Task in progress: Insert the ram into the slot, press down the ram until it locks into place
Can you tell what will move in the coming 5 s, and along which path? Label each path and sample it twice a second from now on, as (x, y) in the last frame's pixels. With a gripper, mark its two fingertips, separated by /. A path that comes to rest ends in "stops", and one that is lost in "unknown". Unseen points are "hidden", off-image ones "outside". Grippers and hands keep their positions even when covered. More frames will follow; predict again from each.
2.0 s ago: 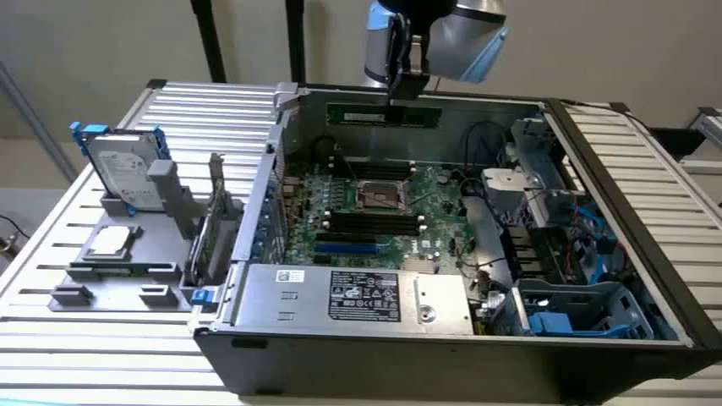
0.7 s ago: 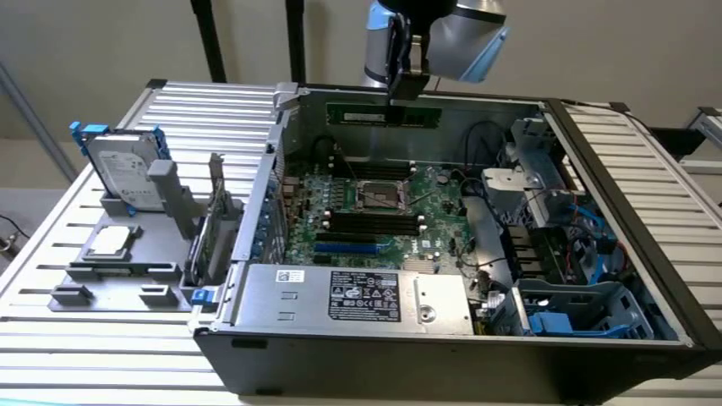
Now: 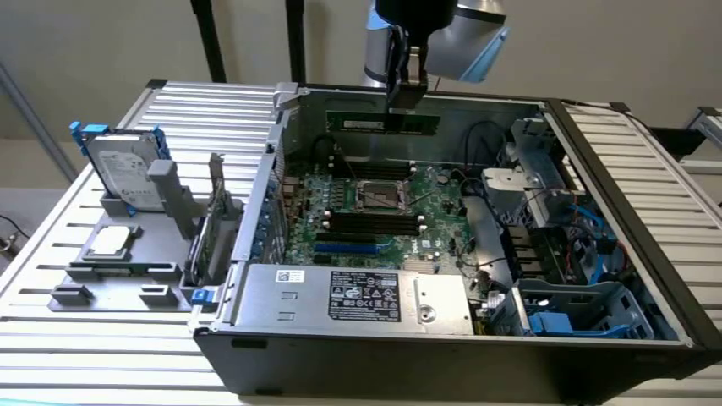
green RAM stick: (382, 123) (382, 130) (381, 137) (380, 143) (379, 149) (379, 155) (378, 161) (378, 167) (377, 171) (377, 176) (376, 181)
gripper: (397, 113)/(397, 114) (396, 119)/(396, 121) (395, 126)/(395, 127) (394, 132)/(394, 133) (393, 138)/(393, 139) (392, 143)/(392, 145) (390, 149)/(391, 150) (389, 154)/(390, 156) (388, 159)/(389, 161) (387, 164)/(388, 166) (386, 169)/(386, 171)

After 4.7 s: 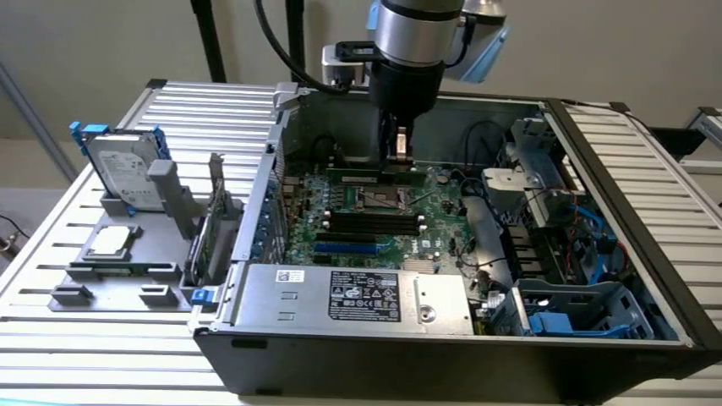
green RAM stick: (377, 178) (376, 183) (375, 188) (375, 192) (375, 196) (375, 199) (375, 202) (375, 205) (375, 207) stops
gripper: (387, 166)/(387, 168) (386, 171)/(386, 172) (385, 175)/(385, 177) (384, 180)/(384, 182) (383, 184)/(384, 186) (385, 187)/(385, 189) (384, 190)/(384, 192) (384, 192)/(384, 194) (384, 195)/(384, 196) stops

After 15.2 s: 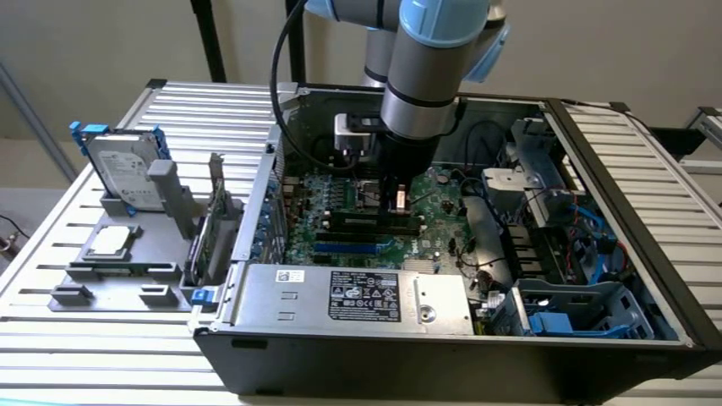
gripper: (383, 209)/(384, 211) (383, 209)/(384, 211) (383, 209)/(384, 211) (383, 208)/(384, 213) (384, 205)/(384, 211) (384, 202)/(385, 207) (384, 199)/(384, 204) (383, 197)/(384, 202) (381, 196)/(381, 201) stops

